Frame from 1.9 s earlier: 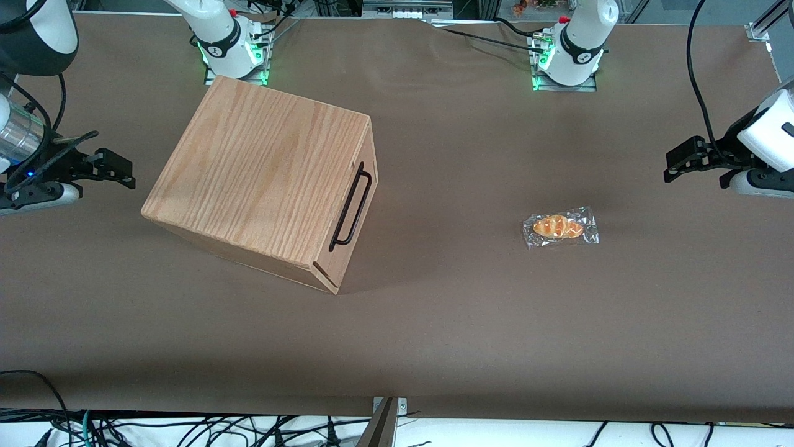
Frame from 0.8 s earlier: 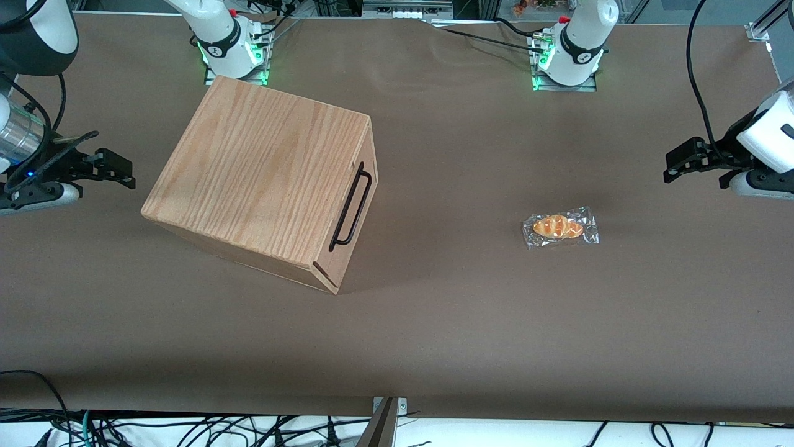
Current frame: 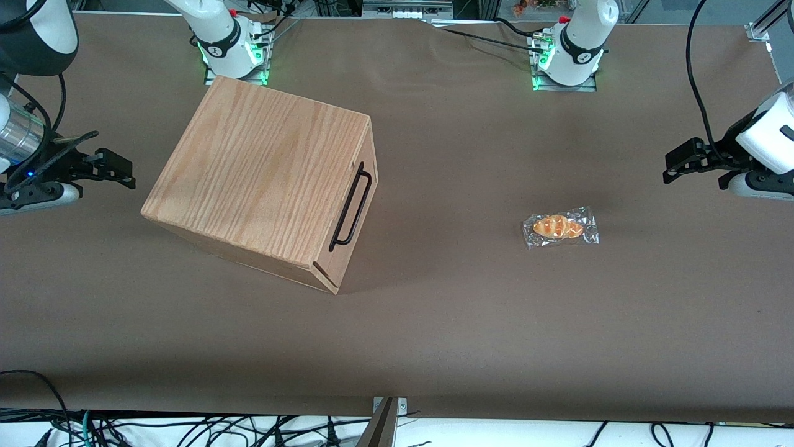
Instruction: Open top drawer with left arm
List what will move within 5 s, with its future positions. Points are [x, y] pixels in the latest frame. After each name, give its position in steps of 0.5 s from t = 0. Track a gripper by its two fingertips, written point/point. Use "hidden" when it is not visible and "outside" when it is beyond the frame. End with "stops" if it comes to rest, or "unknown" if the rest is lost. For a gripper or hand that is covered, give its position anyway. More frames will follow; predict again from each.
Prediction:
wooden top drawer with black handle: [280, 185] [280, 185] [280, 185] [280, 185] [280, 185] [280, 185] [280, 185] [280, 185] [284, 186] [300, 191] [318, 197]
right gripper: [664, 180]/[666, 159] [663, 181]/[665, 160] [657, 184]/[659, 163] [574, 192]/[573, 174] [484, 202]/[480, 187] [394, 195]/[389, 183] [363, 189]/[359, 178] [358, 196]/[354, 185] [359, 201]/[356, 190] [373, 210]/[370, 199] [388, 220]/[386, 209]

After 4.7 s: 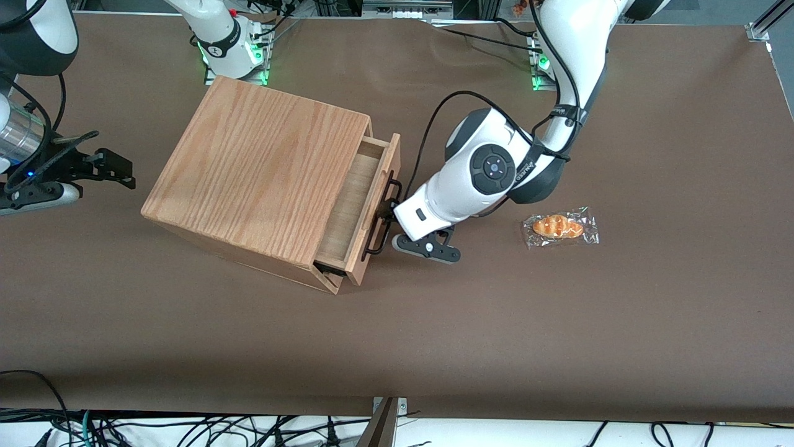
wooden top drawer with black handle: [313, 195] [323, 198] [333, 201] [340, 203] [345, 205] stops
right gripper: [383, 216]/[381, 205] [392, 224]/[390, 213] [401, 232]/[400, 221] [407, 237]/[406, 227] [412, 242]/[411, 232] [422, 246]/[422, 236] [481, 250]/[482, 240] [543, 253]/[545, 241] [615, 248]/[621, 236] [673, 225]/[680, 209] [676, 196]/[682, 177]

